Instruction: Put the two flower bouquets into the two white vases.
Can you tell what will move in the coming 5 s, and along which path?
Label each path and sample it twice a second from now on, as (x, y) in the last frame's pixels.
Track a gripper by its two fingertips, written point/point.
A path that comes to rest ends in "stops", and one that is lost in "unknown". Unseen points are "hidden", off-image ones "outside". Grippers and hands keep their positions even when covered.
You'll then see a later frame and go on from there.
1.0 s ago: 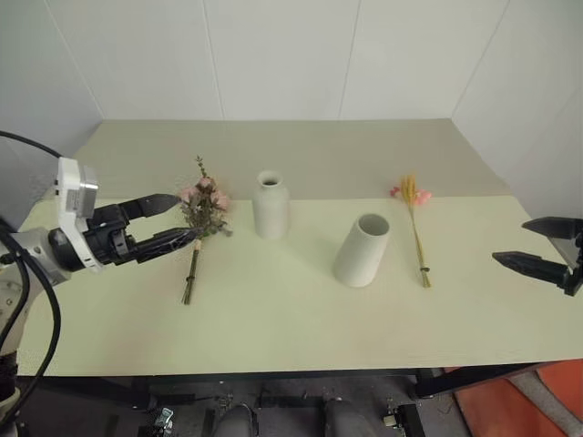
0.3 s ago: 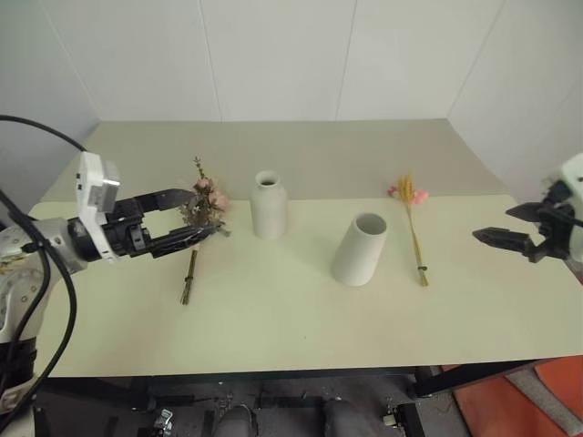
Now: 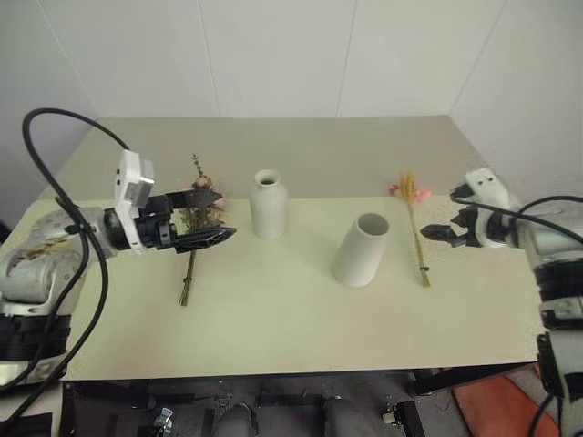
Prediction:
yellow wheat bouquet with pink flowers: (413, 221) (413, 221) (414, 197) (480, 46) (445, 74) (422, 107) (407, 160) (416, 164) stops
pink rose bouquet with green leaves: (200, 221) (200, 221) (200, 221) (200, 221) (200, 221) (200, 221) (200, 221) (203, 220) (212, 202) (214, 126) (216, 53)
left gripper: (222, 195)/(237, 229) (235, 203)/(247, 237) (236, 206)/(248, 240) (236, 199)/(248, 234) (237, 201)/(249, 235) (235, 201)/(248, 234) (223, 208)/(237, 235) (205, 228)/(216, 241) (207, 220)/(213, 226) (216, 159)/(223, 162) (233, 87)/(240, 86)
right gripper: (449, 196)/(420, 231) (413, 203)/(402, 234) (414, 189)/(410, 217) (461, 80)/(454, 76) (426, 117)/(418, 113) (410, 141)/(399, 139) (413, 185)/(389, 196) (426, 225)/(396, 259) (438, 219)/(409, 253) (453, 230)/(421, 263) (451, 240)/(414, 273)

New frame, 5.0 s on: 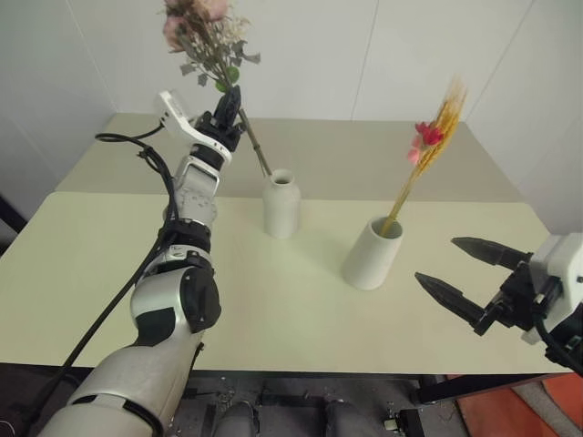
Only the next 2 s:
pink rose bouquet with green leaves: (216, 53) (256, 53) (285, 70) (293, 92) (296, 108)
left gripper: (233, 87)/(240, 86) (265, 86)/(271, 86) (283, 117)/(291, 117) (249, 151)/(267, 166) (205, 187)/(228, 217)
right gripper: (451, 240)/(414, 273) (464, 236)/(424, 269) (466, 234)/(425, 268) (472, 234)/(434, 267) (479, 236)/(444, 268)

